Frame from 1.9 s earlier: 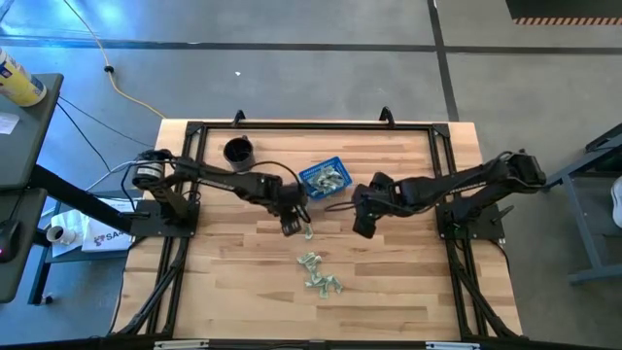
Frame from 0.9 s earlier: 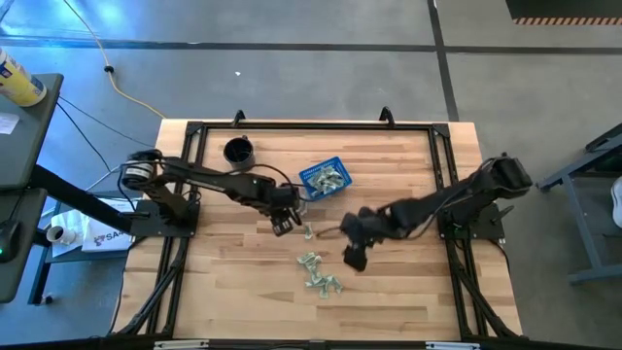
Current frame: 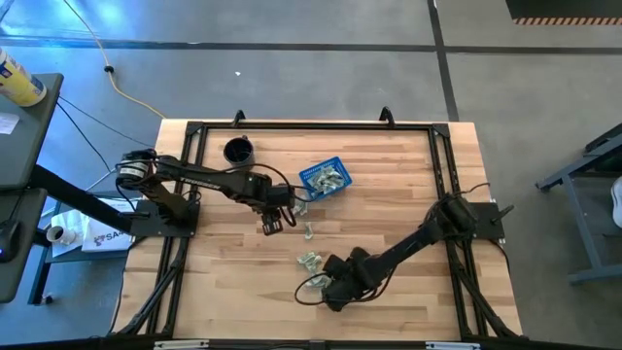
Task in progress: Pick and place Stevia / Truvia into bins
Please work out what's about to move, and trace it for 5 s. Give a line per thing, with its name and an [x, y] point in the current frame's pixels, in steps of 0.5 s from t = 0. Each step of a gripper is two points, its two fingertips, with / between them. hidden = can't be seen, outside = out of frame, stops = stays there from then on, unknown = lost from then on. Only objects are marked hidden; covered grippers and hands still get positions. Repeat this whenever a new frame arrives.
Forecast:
green sweetener packet 2: [295, 212] [295, 212] [295, 212] [295, 212] hidden [296, 211] hidden hidden hidden [315, 183] [315, 183]
robot's left gripper: [273, 204]/[276, 214] [260, 206]/[264, 216] [272, 215]/[276, 223] [283, 213]/[288, 220] [291, 210]/[297, 216] [291, 212]/[294, 216] [297, 189]/[297, 190] [309, 179]/[313, 184] [277, 192]/[281, 201] [272, 210]/[274, 218] [271, 212]/[274, 220]
robot's right gripper: [338, 283]/[345, 272] [345, 228]/[345, 228] [325, 181]/[327, 179] [337, 184]/[343, 170] [356, 196]/[366, 183] [356, 197]/[366, 185] [363, 200]/[372, 187] [362, 210]/[372, 197] [340, 264]/[341, 248] [328, 294]/[329, 277] [325, 281]/[328, 266]

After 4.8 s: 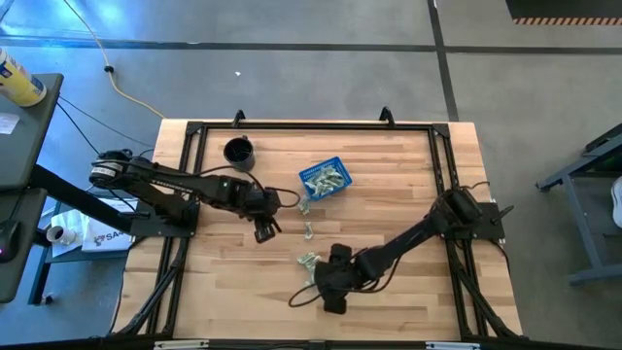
green sweetener packet 3: [315, 277] hidden hidden hidden [318, 180] [322, 177] stops
green sweetener packet 10: [310, 265] [310, 265] [310, 261] [311, 250] [311, 244] stops
robot's left gripper: [272, 212]/[274, 221] [271, 210]/[274, 219] [272, 207]/[274, 216] [277, 206]/[280, 214] [282, 206]/[285, 214] [294, 201]/[299, 208] [293, 205]/[300, 210] [302, 202]/[308, 206] [304, 201]/[308, 204] [308, 207]/[308, 207] [305, 196]/[305, 196]
robot's right gripper: [325, 290]/[327, 272] [325, 280]/[327, 269] [327, 260]/[327, 260] [331, 189]/[332, 188] [330, 186]/[333, 178] [359, 206]/[367, 191] [358, 210]/[368, 197] [358, 209]/[369, 196] stops

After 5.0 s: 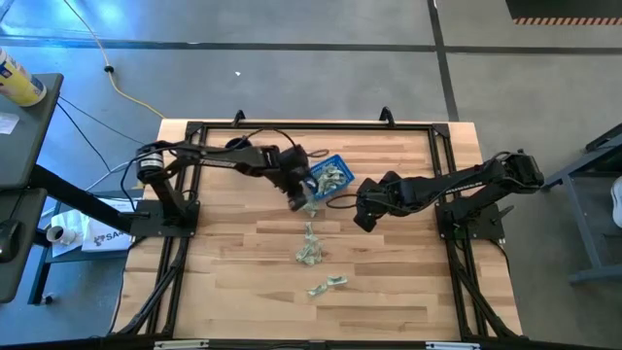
green sweetener packet 6: [311, 203] [313, 203] [314, 202] [315, 201] hidden [324, 181] stops
robot's left gripper: [305, 196]/[305, 196] [309, 195]/[311, 204] [314, 194]/[315, 203] [314, 197]/[314, 205] [307, 199]/[307, 200] [322, 172]/[322, 174] [303, 175]/[304, 186] [290, 204]/[289, 213] [294, 202]/[293, 212] stops
robot's right gripper: [362, 206]/[372, 193] [363, 206]/[373, 191] [364, 206]/[374, 191] [364, 205]/[374, 190] [365, 203]/[375, 189] [366, 201]/[377, 187] [367, 205]/[378, 191] [349, 238]/[353, 221] [337, 287]/[334, 269] [339, 283]/[338, 270] [343, 274]/[343, 273]

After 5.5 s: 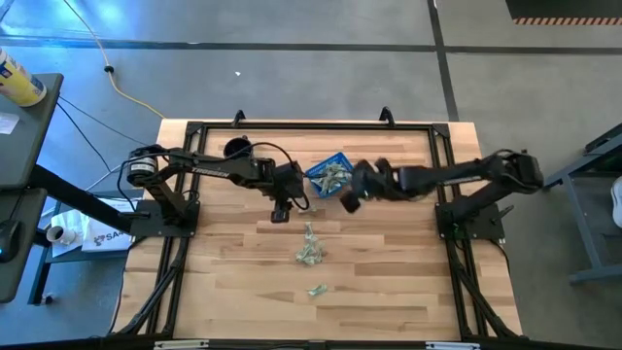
green sweetener packet 7: [307, 209] [307, 209] hidden hidden [331, 171] [333, 171] [334, 171] [334, 171] [334, 171] [334, 171] hidden
robot's left gripper: [294, 197]/[293, 207] [296, 192]/[296, 202] [306, 199]/[306, 209] [306, 205]/[306, 215] [316, 186]/[316, 187] [318, 170]/[319, 181] [295, 187]/[295, 202] [279, 199]/[279, 213] [273, 194]/[274, 207] [268, 193]/[269, 204] [259, 192]/[262, 201]
robot's right gripper: [351, 184]/[351, 183] [336, 185]/[340, 178] [351, 198]/[358, 179] [355, 202]/[362, 183] [357, 198]/[365, 179] [358, 206]/[366, 187] [334, 270]/[332, 250] [317, 301]/[314, 279] [324, 286]/[323, 282] [326, 193]/[326, 192] [332, 178]/[333, 170]

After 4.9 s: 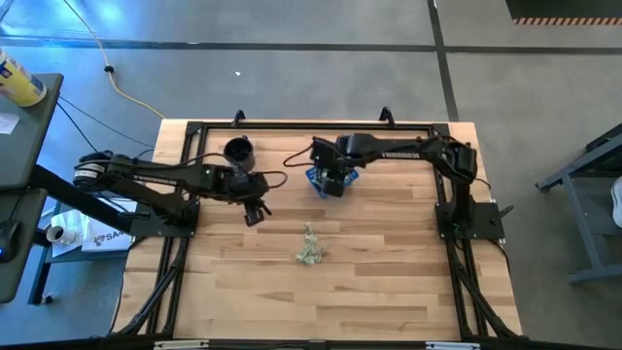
green sweetener packet 8: [309, 230] [309, 230] hidden hidden hidden hidden [332, 172] [332, 173] [332, 173] [332, 173] hidden
robot's left gripper: [262, 192]/[265, 201] [279, 202]/[281, 211] [308, 204]/[302, 221] [315, 219]/[307, 230] [311, 224]/[305, 232] [306, 201]/[306, 202] [324, 169]/[324, 178] [295, 178]/[296, 191] [265, 202]/[267, 210] [260, 202]/[261, 210] [260, 199]/[262, 207]
robot's right gripper: [332, 175]/[334, 170] [349, 192]/[352, 178] [365, 230]/[368, 212] [370, 238]/[375, 220] [370, 234]/[373, 215] [375, 226]/[381, 208] [375, 221]/[382, 204] [339, 251]/[336, 232] [322, 260]/[317, 242] [321, 248]/[321, 248] [343, 197]/[343, 197]

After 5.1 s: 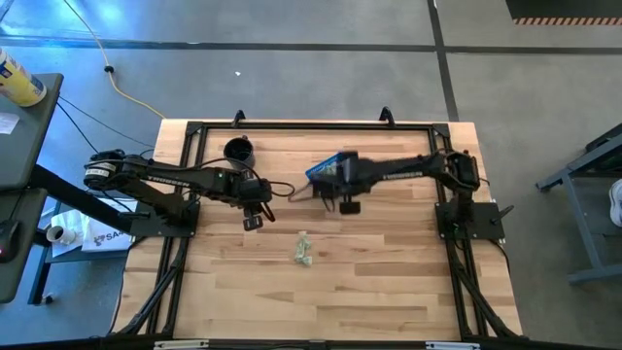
green sweetener packet 10: [303, 240] [303, 240] [303, 240] [303, 240] [303, 240] [303, 240] [303, 240] hidden hidden [340, 178] [340, 177]
robot's left gripper: [260, 199]/[262, 207] [263, 199]/[265, 207] [286, 211]/[286, 219] [302, 219]/[298, 227] [303, 223]/[294, 236] [309, 232]/[302, 241] [313, 228]/[312, 229] [327, 177]/[327, 178] [327, 163]/[327, 165] [323, 173]/[323, 179] [298, 215]/[300, 222]
robot's right gripper: [347, 184]/[347, 184] [345, 172]/[346, 166] [352, 195]/[353, 180] [366, 235]/[369, 218] [363, 243]/[368, 224] [357, 241]/[362, 221] [360, 238]/[365, 218] [383, 232]/[389, 212] [385, 236]/[392, 217] [383, 233]/[392, 214] [375, 239]/[384, 220]

